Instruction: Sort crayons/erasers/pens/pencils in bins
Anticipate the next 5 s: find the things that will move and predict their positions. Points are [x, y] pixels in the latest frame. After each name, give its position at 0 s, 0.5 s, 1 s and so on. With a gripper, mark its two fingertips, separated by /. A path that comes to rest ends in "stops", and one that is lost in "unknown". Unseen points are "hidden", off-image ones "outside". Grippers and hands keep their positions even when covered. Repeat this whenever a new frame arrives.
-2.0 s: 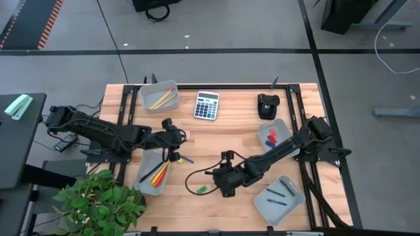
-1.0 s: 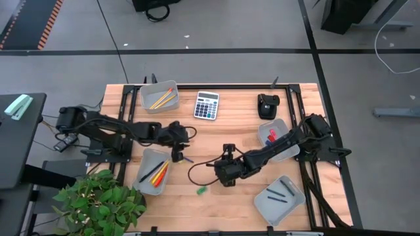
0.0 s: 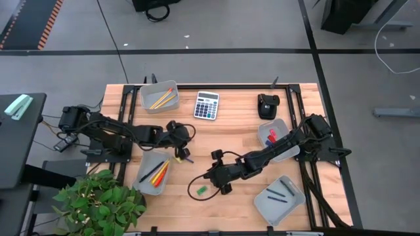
robot's left gripper: [191, 139]/[191, 140] [189, 138]/[190, 142] [192, 143]/[193, 150] [185, 145]/[185, 152] [183, 148]/[182, 155] [185, 152]/[184, 159] [186, 152]/[185, 159] [187, 152]/[186, 158] [189, 153]/[188, 158] [191, 155]/[190, 160] [192, 158]/[192, 159]
robot's right gripper: [209, 175]/[208, 171] [210, 173]/[210, 169] [210, 176]/[209, 173] [216, 181]/[215, 177] [219, 182]/[218, 178] [222, 180]/[221, 176] [222, 179]/[221, 175] [225, 174]/[223, 170] [231, 173]/[230, 168] [236, 175]/[235, 171] [248, 190]/[246, 186]

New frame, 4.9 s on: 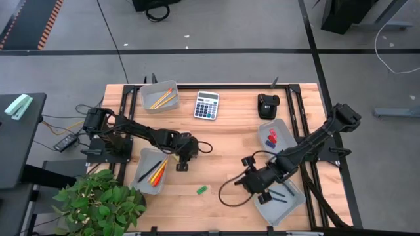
dark blue crayon: hidden hidden hidden hidden [240, 155] [239, 157] [238, 166] [237, 166] [236, 167] [235, 168] hidden
robot's left gripper: [192, 157]/[191, 159] [198, 158]/[198, 160] [219, 156]/[219, 158] [234, 159]/[234, 161] [238, 155]/[237, 157] [238, 156]/[237, 158] [236, 164]/[236, 166] [236, 165]/[236, 167] [236, 166]/[235, 168] [232, 171]/[231, 175] [217, 173]/[216, 176]
robot's right gripper: [245, 187]/[244, 183] [253, 192]/[252, 187] [258, 193]/[256, 189] [261, 187]/[261, 182] [252, 169]/[254, 163] [238, 163]/[241, 154] [232, 170]/[234, 160] [229, 174]/[230, 164] [229, 171]/[230, 166] [237, 165]/[237, 164] [270, 187]/[270, 186]

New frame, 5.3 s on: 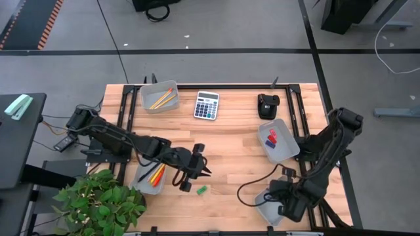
green eraser: [202, 190] [202, 190] [202, 190] [202, 190] [202, 190] [202, 190] [202, 190] [201, 191] hidden [250, 141] hidden
robot's left gripper: [211, 173]/[211, 176] [201, 180]/[200, 182] [198, 172]/[198, 172] [199, 160]/[199, 160] [196, 154]/[196, 155] [195, 153]/[195, 154] [194, 152]/[194, 153] [195, 149]/[195, 150] stops
robot's right gripper: [278, 193]/[278, 192] [277, 197]/[279, 190] [259, 194]/[260, 186] [225, 195]/[223, 188] [209, 192]/[207, 185] [205, 193]/[203, 185] [204, 193]/[202, 185] [204, 194]/[203, 189] [213, 187]/[213, 184] [246, 151]/[246, 148] [267, 135]/[269, 133]

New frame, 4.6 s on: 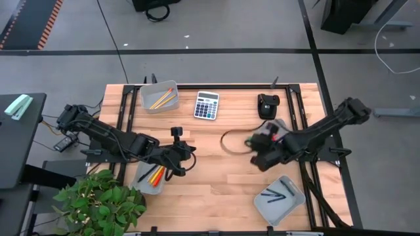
green eraser: [250, 141] hidden hidden hidden hidden hidden hidden hidden hidden [268, 143] [268, 143]
robot's left gripper: [196, 148]/[196, 148] [196, 148]/[196, 148] [197, 145]/[197, 146] [184, 152]/[184, 154] [179, 157]/[178, 162] [181, 153]/[179, 161] [183, 151]/[181, 156] [196, 150]/[196, 151] [233, 146]/[232, 147] [230, 150]/[230, 152] [231, 151]/[230, 152]
robot's right gripper: [252, 143]/[253, 140] [268, 134]/[270, 133] [271, 137]/[275, 132] [268, 143]/[272, 137] [262, 150]/[264, 143] [260, 151]/[262, 144] [260, 151]/[262, 144] [258, 152]/[260, 145] [257, 156]/[258, 149] [243, 158]/[244, 151] [234, 155]/[235, 147]

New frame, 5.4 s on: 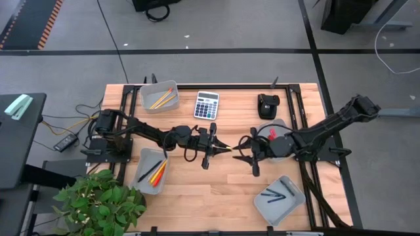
robot's left gripper: [231, 149]/[231, 150] [236, 144]/[236, 145] [237, 146]/[237, 148] [237, 147]/[237, 148] [237, 148]/[237, 149] [237, 150]/[237, 151] [237, 151]/[237, 152] [237, 151]/[237, 152] [236, 148]/[236, 153] [224, 138]/[225, 141] [221, 140]/[222, 142]
robot's right gripper: [233, 157]/[233, 149] [232, 154]/[232, 147] [232, 155]/[232, 147] [232, 155]/[232, 147] [232, 156]/[232, 148] [233, 152]/[233, 145] [233, 151]/[234, 146] [234, 149]/[234, 147] [239, 144]/[239, 142] [260, 131]/[261, 130] [274, 132]/[275, 131]

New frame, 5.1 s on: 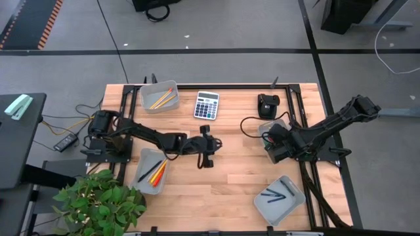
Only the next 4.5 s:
robot's left gripper: [222, 143]/[222, 145] [217, 140]/[217, 142] [206, 115]/[207, 119] [206, 99]/[207, 103] [206, 98]/[206, 101] [197, 108]/[197, 108] [179, 115]/[179, 115] [171, 124]/[171, 124] [165, 127]/[165, 127] [162, 131]/[162, 132]
robot's right gripper: [275, 133]/[276, 132] [275, 138]/[278, 134] [266, 126]/[270, 121] [263, 113]/[266, 109] [265, 115]/[265, 115] [262, 123]/[262, 123] [261, 128]/[261, 128] [260, 130]/[260, 130] stops

